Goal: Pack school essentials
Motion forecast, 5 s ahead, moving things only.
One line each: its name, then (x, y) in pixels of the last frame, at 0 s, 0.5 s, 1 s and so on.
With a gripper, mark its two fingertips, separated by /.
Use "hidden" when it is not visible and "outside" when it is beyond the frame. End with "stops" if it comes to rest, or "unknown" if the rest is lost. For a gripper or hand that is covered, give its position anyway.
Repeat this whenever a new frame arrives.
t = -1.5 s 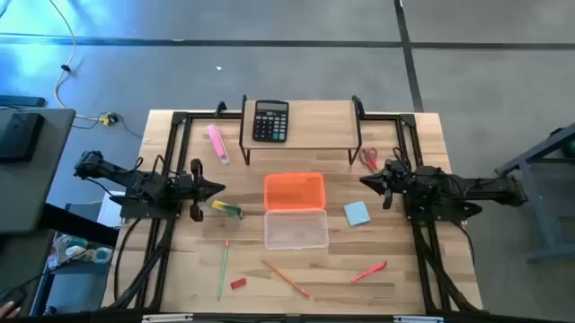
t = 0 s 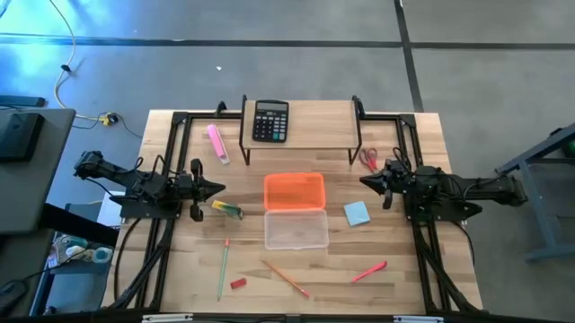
robot's left gripper: (225, 188)/(225, 188) (225, 188)/(225, 188) (225, 188)/(225, 188) (225, 188)/(225, 188) (225, 188)/(225, 188) (225, 188)/(225, 188) (225, 188)/(225, 188) (225, 183)/(225, 187) (224, 180)/(224, 187) (211, 163)/(209, 168) (214, 170)/(215, 175)

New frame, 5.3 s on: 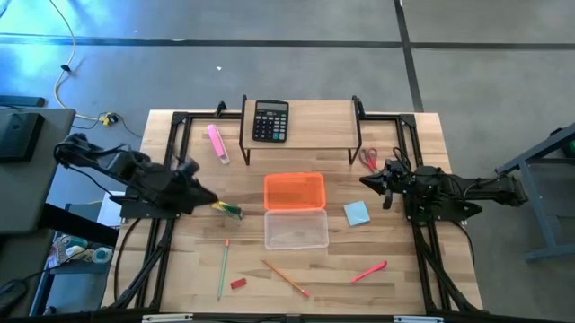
green pencil with orange cap: (223, 270) (223, 270) (223, 270) (223, 270) (223, 270) (223, 270) (223, 270) (221, 270) (220, 270) (235, 261) (263, 238)
robot's left gripper: (218, 199)/(220, 202) (215, 224)/(220, 227) (215, 231)/(222, 234) (222, 237)/(229, 239) (224, 239)/(231, 241) (224, 243)/(230, 245) (222, 245)/(229, 247) (225, 246)/(226, 246) (231, 247)/(233, 248) (247, 247)/(249, 248) (281, 215)/(282, 216)

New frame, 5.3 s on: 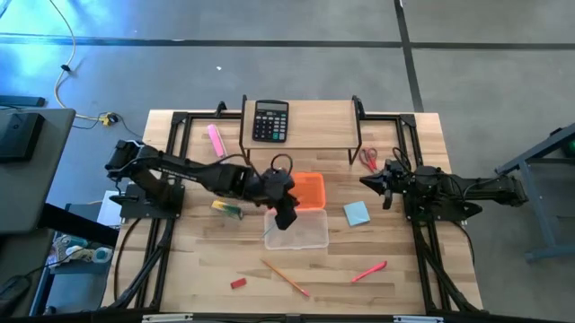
green pencil with orange cap: (285, 218) (290, 221) (294, 224) stops
robot's left gripper: (298, 201)/(299, 203) (305, 207)/(306, 209) (308, 211)/(309, 213) (306, 211)/(307, 213) (305, 211)/(306, 214) (306, 211)/(307, 215) (306, 209)/(307, 216) (298, 204)/(299, 210) (262, 199)/(266, 206) (246, 216)/(251, 222) (240, 224)/(245, 229)

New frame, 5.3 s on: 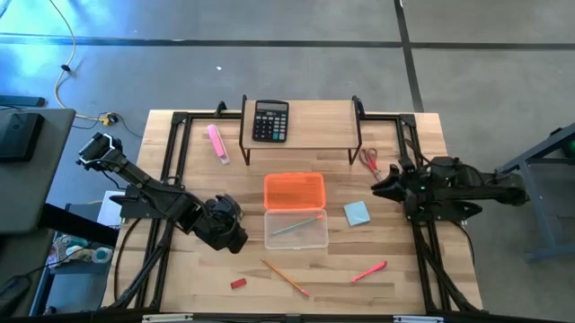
pink pen: (369, 271) (369, 271) (369, 271) (369, 271) (369, 271) (369, 271) (369, 271) (369, 272) (369, 268) (351, 267) (320, 246)
robot's right gripper: (372, 194)/(371, 190) (382, 203)/(382, 198) (389, 226)/(388, 220) (392, 248)/(391, 241) (391, 262)/(389, 255) (385, 270)/(383, 263) (382, 272)/(380, 265) (381, 270)/(379, 263) (380, 267)/(379, 266) (369, 276)/(368, 274) (325, 250)/(326, 248)

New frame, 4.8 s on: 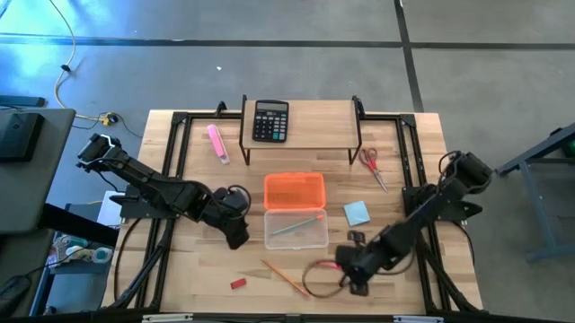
pink pen: (338, 266) (310, 230) (298, 218) (297, 227) (297, 232) stops
robot's left gripper: (245, 218)/(248, 225) (246, 217)/(249, 225) (246, 217)/(249, 225) (254, 224)/(255, 231) (256, 226)/(257, 234) (249, 228)/(252, 240) (240, 242)/(241, 254) (230, 260)/(230, 273) (233, 263)/(232, 277) (230, 250)/(231, 265) (236, 264)/(240, 278)
robot's right gripper: (342, 268)/(342, 267) (307, 226)/(308, 224) (307, 223)/(307, 221) (311, 228)/(311, 225) (314, 234)/(313, 224) (311, 225)/(314, 217) (310, 211)/(314, 203) (316, 211)/(320, 203) (320, 214)/(324, 206) (325, 214)/(329, 206) (326, 211)/(329, 203)

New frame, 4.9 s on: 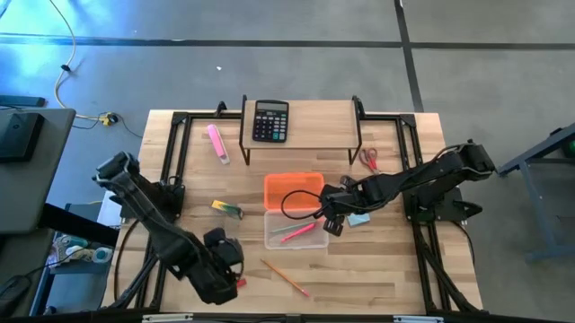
robot's left gripper: (237, 261)/(240, 275) (226, 278)/(231, 291) (236, 275)/(242, 287) (239, 275)/(244, 287) (236, 278)/(241, 290) (235, 278)/(238, 287) (238, 281)/(239, 284) (241, 280)/(242, 283) (263, 266)/(264, 270) (284, 228)/(285, 232) (284, 223)/(284, 226)
robot's right gripper: (326, 212)/(329, 204) (326, 211)/(329, 203) (326, 211)/(329, 203) (326, 212)/(329, 204) (326, 212)/(329, 203) (326, 212)/(329, 204) (327, 212)/(330, 204) (328, 212)/(331, 204) (330, 199)/(334, 191) (339, 183)/(344, 177) (343, 177)/(349, 172)

